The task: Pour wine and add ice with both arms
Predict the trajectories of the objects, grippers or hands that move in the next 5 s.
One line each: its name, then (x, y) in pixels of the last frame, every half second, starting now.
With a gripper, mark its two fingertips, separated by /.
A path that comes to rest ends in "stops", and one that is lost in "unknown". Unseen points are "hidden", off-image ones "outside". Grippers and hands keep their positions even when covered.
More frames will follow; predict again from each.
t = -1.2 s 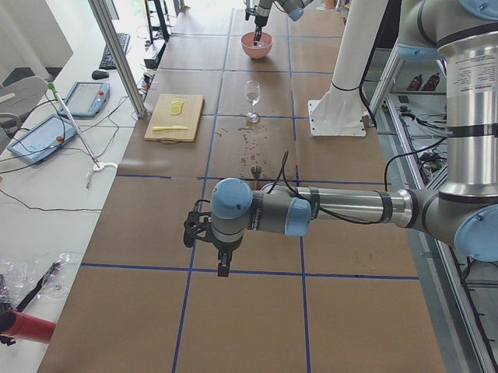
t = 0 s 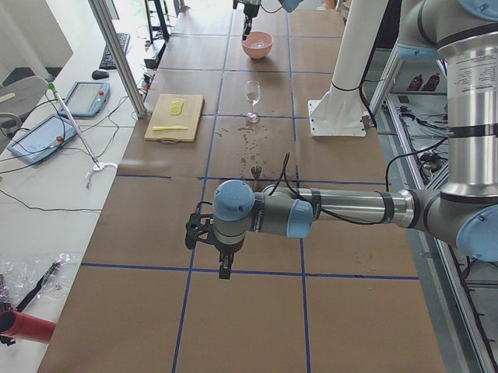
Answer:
clear ice cube: (244, 40) (246, 58) (249, 72) (251, 79) (253, 86) (253, 90) (252, 95) stops
robot's left gripper: (225, 272)/(229, 243) (225, 270)/(229, 241) (224, 269)/(229, 240) (224, 269)/(229, 240) (224, 268)/(229, 239) (225, 269)/(229, 240) (232, 272)/(235, 243) (235, 272)/(238, 243) (241, 271)/(244, 243) (252, 269)/(253, 241) (252, 268)/(253, 240)
robot's right gripper: (244, 43)/(244, 41) (247, 55)/(247, 53) (248, 77)/(248, 75) (252, 84)/(252, 81) (253, 86)/(254, 80) (248, 77)/(248, 66) (230, 43)/(228, 34) (226, 15)/(223, 8) (243, 9)/(241, 1) (254, 10)/(252, 3) (256, 8)/(255, 1)

